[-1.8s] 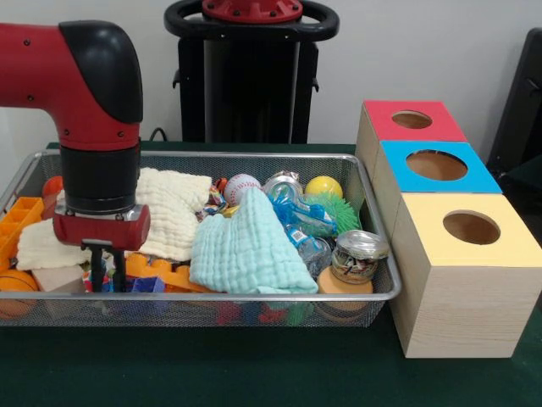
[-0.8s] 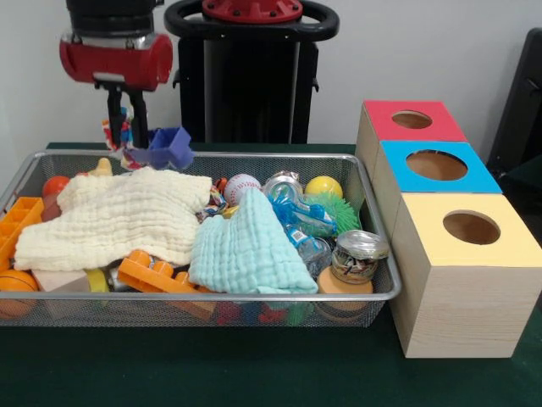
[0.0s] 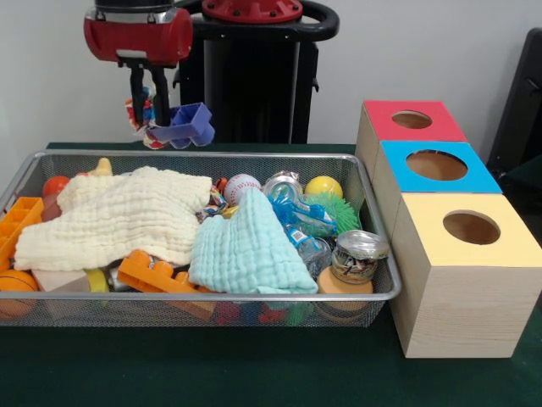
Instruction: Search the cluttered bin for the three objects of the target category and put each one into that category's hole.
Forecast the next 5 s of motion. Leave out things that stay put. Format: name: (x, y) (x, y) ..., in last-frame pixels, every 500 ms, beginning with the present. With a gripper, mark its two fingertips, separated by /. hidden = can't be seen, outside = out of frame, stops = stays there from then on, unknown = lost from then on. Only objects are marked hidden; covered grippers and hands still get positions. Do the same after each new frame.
crumpled multicolored paper: (146, 119) (163, 136) (191, 141) (187, 228) (189, 230) (189, 230) (190, 239) (189, 233) (174, 206) (156, 255) (152, 265)
blue toy block: (184, 126) (202, 143) (234, 149) (237, 210) (237, 213) (237, 213) (238, 215) (238, 216) (236, 219) stops
long orange toy block: (167, 285) (167, 285) (167, 285) (167, 285) (167, 285) (167, 285) (165, 287) (163, 287) (157, 308) stops
gripper: (152, 126)/(147, 125) (174, 144)/(168, 144) (197, 147)/(190, 147) (214, 146)/(182, 144) (207, 146)/(174, 144) (215, 180)/(184, 179) (227, 217)/(197, 216) (216, 223)/(189, 221) (190, 217)/(163, 215) (208, 169)/(178, 167) (202, 156)/(202, 156)

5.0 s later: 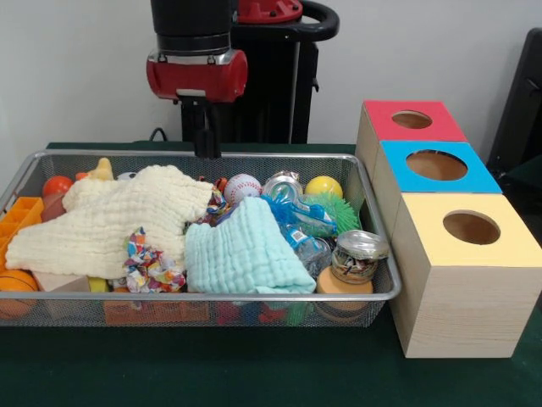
crumpled multicolored paper: (152, 265) (152, 265) (152, 265) (158, 267) (164, 270) (167, 273) (164, 271) (166, 220) (181, 162) (229, 151) (284, 161)
gripper: (201, 156)/(201, 156) (169, 195)/(163, 195) (155, 236)/(127, 234) (160, 251)/(133, 250) (176, 256)/(152, 256) (172, 259)/(172, 259) (169, 259)/(169, 259) (168, 201)/(168, 201) (178, 129)/(178, 129) (238, 122)/(238, 122) (313, 134)/(313, 134)

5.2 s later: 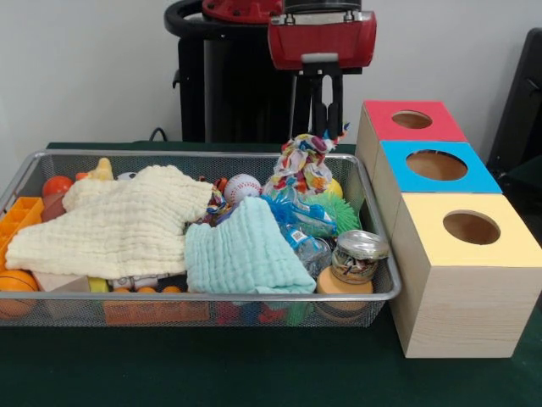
crumpled multicolored paper: (302, 165) (323, 151) (352, 140) (394, 145) (373, 180) (373, 196) (441, 173) (466, 148) (440, 178) (444, 206) (469, 208)
gripper: (323, 136)/(323, 136) (337, 127)/(337, 127) (385, 107)/(385, 107) (422, 123)/(422, 123) (384, 161)/(384, 161) (396, 172)/(396, 172) (463, 148)/(463, 148) (487, 121)/(487, 121) (463, 145)/(463, 145) (460, 185)/(460, 185) (503, 178)/(503, 178)

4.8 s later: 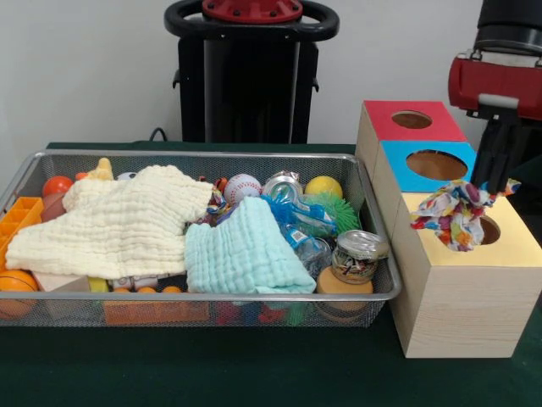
crumpled multicolored paper: (456, 213) (488, 202) (465, 201) (444, 206) (464, 201) (473, 201) (418, 208) (411, 197) (440, 185) (417, 196) (406, 198)
gripper: (485, 184)/(485, 184) (520, 169)/(520, 169) (488, 168)/(488, 168) (443, 178)/(443, 178) (497, 167)/(497, 167) (514, 164)/(514, 164) (418, 183)/(418, 183) (428, 177)/(428, 177) (468, 169)/(468, 169) (429, 177)/(429, 177) (429, 180)/(429, 180)

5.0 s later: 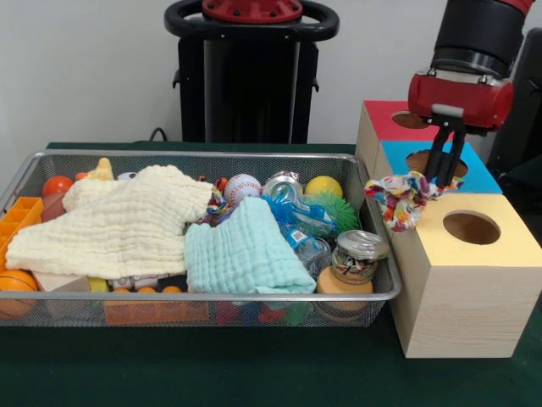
crumpled multicolored paper: (406, 198) (436, 175) (451, 181) (447, 187) (433, 197) (432, 202) (440, 198) (443, 191) (445, 190) (447, 194) (458, 198)
gripper: (429, 180)/(429, 180) (468, 155)/(468, 155) (481, 152)/(481, 152) (469, 159)/(469, 159) (451, 175)/(451, 175) (457, 179)/(457, 179) (466, 178)/(466, 178) (465, 169)/(465, 169) (477, 166)/(477, 166) (475, 177)/(475, 177) (478, 184)/(478, 184)

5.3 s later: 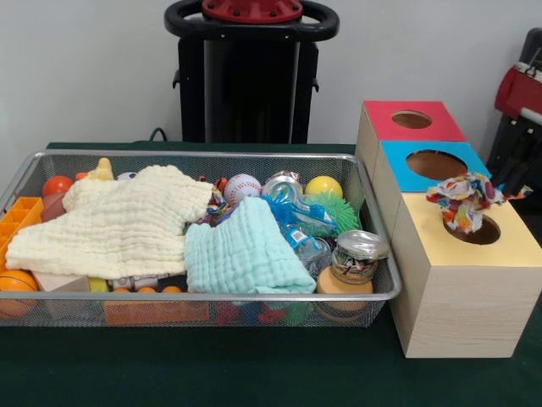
crumpled multicolored paper: (467, 200) (494, 224) (504, 236) (499, 234) (495, 237) (484, 236) (476, 233) (467, 229) (461, 227) (466, 228) (472, 226)
gripper: (498, 184)/(498, 184) (527, 234)/(527, 234) (533, 266)/(533, 266) (532, 246)/(532, 246) (531, 219)/(531, 219) (501, 219)/(501, 219) (488, 215)/(488, 215) (474, 207)/(474, 207) (464, 211)/(464, 211) (466, 222)/(466, 222) (469, 229)/(469, 229)

